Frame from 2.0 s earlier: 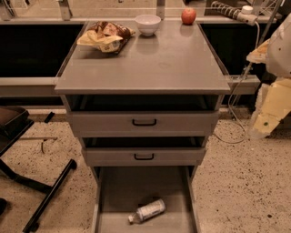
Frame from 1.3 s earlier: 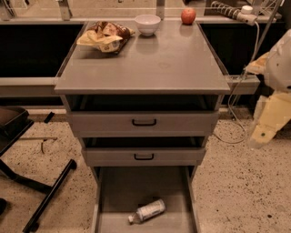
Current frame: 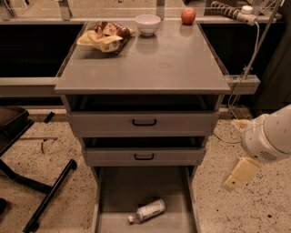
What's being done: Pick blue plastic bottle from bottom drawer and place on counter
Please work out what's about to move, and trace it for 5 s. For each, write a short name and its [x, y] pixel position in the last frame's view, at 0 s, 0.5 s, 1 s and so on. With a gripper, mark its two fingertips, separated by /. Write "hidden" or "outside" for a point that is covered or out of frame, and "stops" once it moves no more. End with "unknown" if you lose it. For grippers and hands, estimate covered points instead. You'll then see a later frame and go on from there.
robot gripper: [232, 122]/[224, 187] [231, 124]/[222, 188] [223, 134]/[211, 193] [216, 147]/[200, 199] [216, 154]/[197, 203] [212, 158]/[194, 206] [198, 162]/[185, 210] [186, 169]/[178, 217] [181, 171]/[175, 219] [176, 172]/[172, 219] [168, 173]/[166, 218]

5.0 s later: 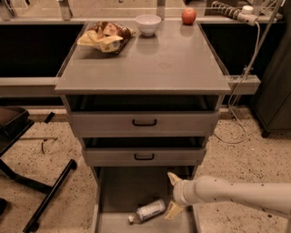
robot gripper: [168, 173]/[166, 218] [163, 177]/[162, 221] [158, 181]/[158, 224] [154, 185]/[154, 226] [153, 187]/[153, 226] [151, 189]/[151, 227] [150, 190]/[150, 228] [147, 194]/[147, 227] [145, 200]/[145, 220] [146, 202]/[146, 219] [150, 201]/[150, 218]

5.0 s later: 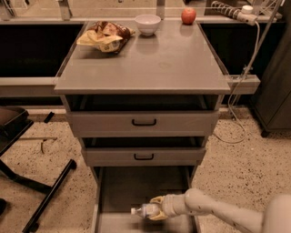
clear plastic bottle with blue-white label: [151, 210] [152, 208] [154, 199] [156, 188] [158, 177] [161, 157] [161, 127] [161, 114] [163, 80] [166, 46] [161, 39]
robot gripper: [150, 201]/[150, 218] [152, 198]/[152, 216] [154, 189]/[154, 209] [156, 178]/[156, 198] [159, 167]/[157, 187] [161, 145]/[160, 167] [161, 114]/[161, 138] [161, 100]/[161, 125] [164, 65]/[163, 92] [166, 30]/[164, 59] [161, 24]/[160, 52]

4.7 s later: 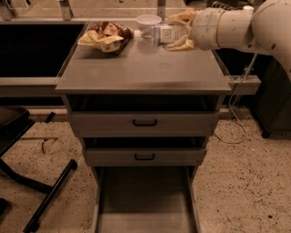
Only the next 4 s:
clear plastic bottle with blue-white label: [166, 35] [159, 41] [151, 48] [147, 55] [149, 62] [151, 65] [151, 63] [150, 60] [149, 56]
robot gripper: [167, 19]/[165, 48] [158, 27]/[158, 54] [149, 35]/[151, 59] [143, 43]/[146, 66] [146, 49]/[148, 71] [148, 51]/[148, 73] [148, 50]/[148, 71] [149, 44]/[150, 73] [154, 31]/[156, 86]

